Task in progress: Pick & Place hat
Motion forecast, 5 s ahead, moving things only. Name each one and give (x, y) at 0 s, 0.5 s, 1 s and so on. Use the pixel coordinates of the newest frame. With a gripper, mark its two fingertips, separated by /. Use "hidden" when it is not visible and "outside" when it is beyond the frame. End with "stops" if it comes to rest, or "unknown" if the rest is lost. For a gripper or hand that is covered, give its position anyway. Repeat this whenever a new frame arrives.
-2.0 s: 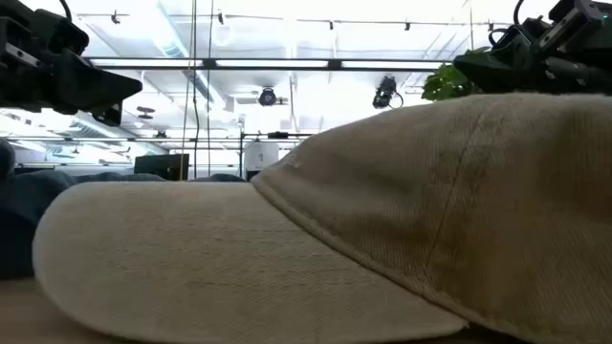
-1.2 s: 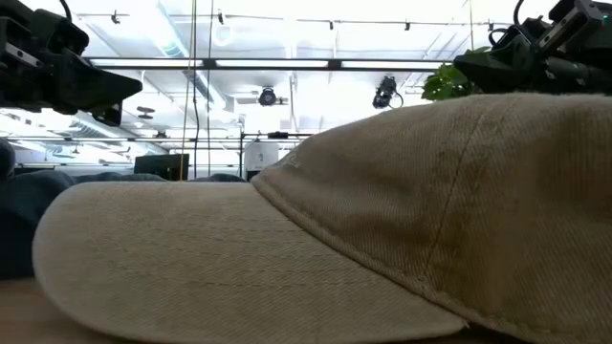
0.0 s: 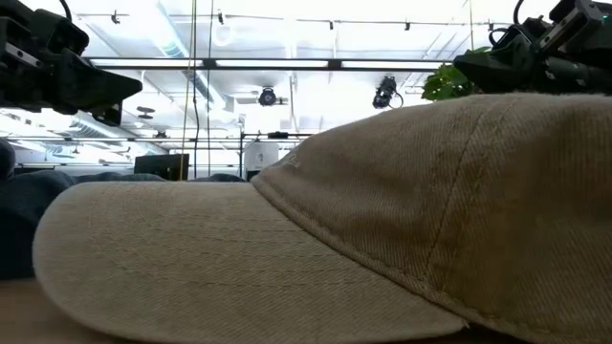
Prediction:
robot's right gripper: (452, 62)/(451, 63) (459, 25)/(458, 27) outside outside outside outside outside outside outside (539, 11)/(539, 13) (564, 80)/(564, 82)

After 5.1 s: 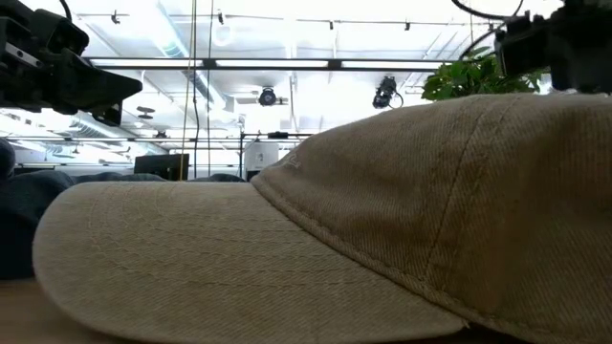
tan baseball cap: hidden hidden hidden hidden hidden hidden (489, 41) (363, 96) (379, 121) (399, 137) (387, 146)
robot's right gripper: (581, 89)/(581, 92) (576, 89)/(568, 128) outside/(610, 204) outside outside (597, 28)/(596, 28) outside (382, 65)/(382, 65) (387, 88)/(387, 88) (408, 100)/(408, 100) (386, 113)/(386, 113)

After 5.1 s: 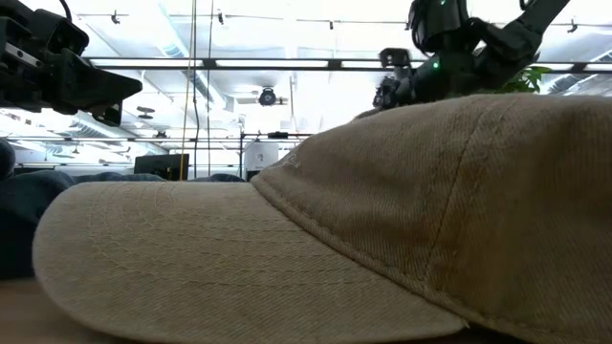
robot's right gripper: (373, 117)/(373, 117) (367, 147)/(367, 147) (364, 161)/(364, 161) (372, 181)/(372, 181) (388, 189)/(388, 189) (379, 187)/(379, 187) (371, 176)/(379, 187) (365, 135)/(372, 144) (349, 161)/(350, 161) (342, 185)/(342, 185) (343, 218)/(343, 218)

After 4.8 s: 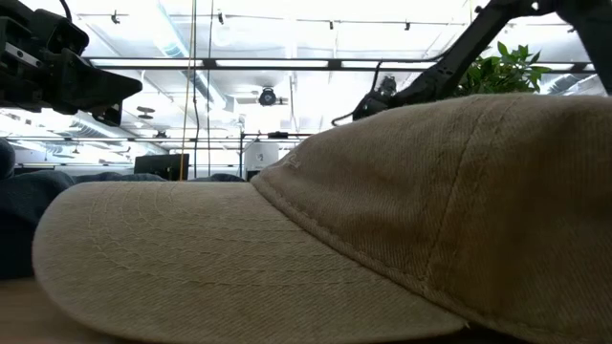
tan baseball cap: (384, 229) (384, 229) (384, 229) (384, 229) (384, 229) (384, 229) (377, 226) (365, 219) (356, 214) stops
robot's right gripper: (347, 212)/(347, 212) (341, 217)/(341, 217) (334, 181)/(340, 187) (355, 130)/(364, 152) (420, 125)/(423, 141) (440, 132)/(436, 145) (487, 204)/(481, 212) (473, 226)/(473, 227) (431, 169)/(430, 169) (394, 123)/(394, 123) (405, 138)/(405, 138)

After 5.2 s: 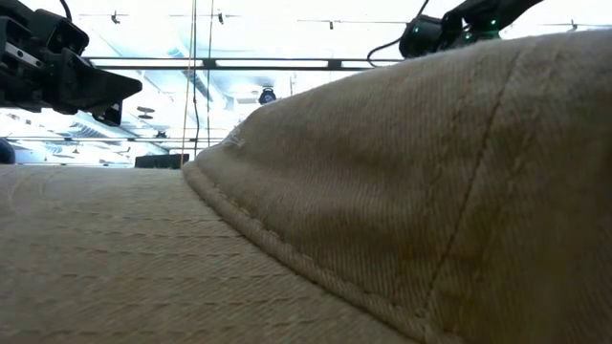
robot's right gripper: (409, 148)/(409, 148) (413, 181)/(413, 181) (423, 198)/(424, 198) (414, 175)/(418, 176) (378, 181)/(378, 181) (382, 217)/(382, 217) (373, 163)/(373, 163) (390, 201)/(390, 201) (397, 210)/(397, 210) (373, 144)/(373, 144) (361, 115)/(361, 115)

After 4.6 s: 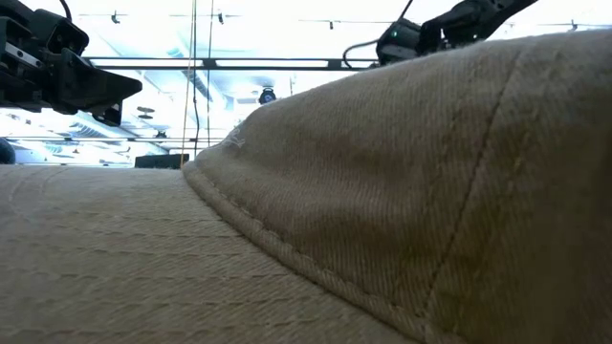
tan baseball cap: (356, 214) (356, 214) (356, 214) (356, 214) (356, 214) (352, 201) (392, 182) (374, 149) (356, 115) (348, 111) (347, 138)
robot's right gripper: (365, 133)/(365, 133) (363, 113)/(363, 113) (378, 91)/(378, 92) (409, 84)/(411, 87) (415, 100)/(462, 167) (337, 160)/(412, 274) (374, 228)/(376, 231) (384, 93)/(384, 94) (341, 54)/(342, 55) (338, 69)/(339, 70) (339, 111)/(340, 112)

